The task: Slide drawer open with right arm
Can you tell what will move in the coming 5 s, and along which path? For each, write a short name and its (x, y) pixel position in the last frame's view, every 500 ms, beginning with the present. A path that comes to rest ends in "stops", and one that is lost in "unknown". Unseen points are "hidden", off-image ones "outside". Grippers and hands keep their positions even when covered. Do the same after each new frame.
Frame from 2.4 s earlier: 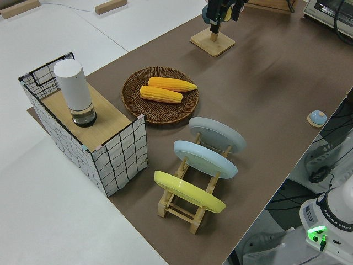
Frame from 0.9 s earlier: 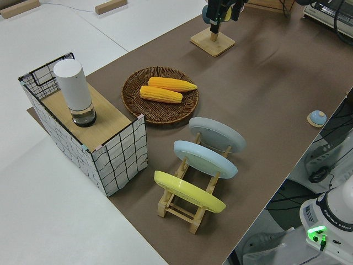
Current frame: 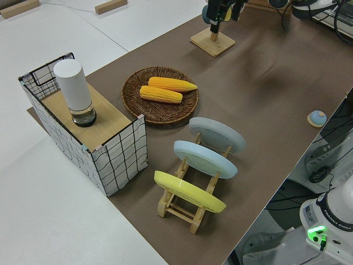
wooden drawer: (270, 3) (270, 3) (270, 3) (271, 3) (272, 3) (273, 3) (276, 3) (279, 3) (284, 3) stops

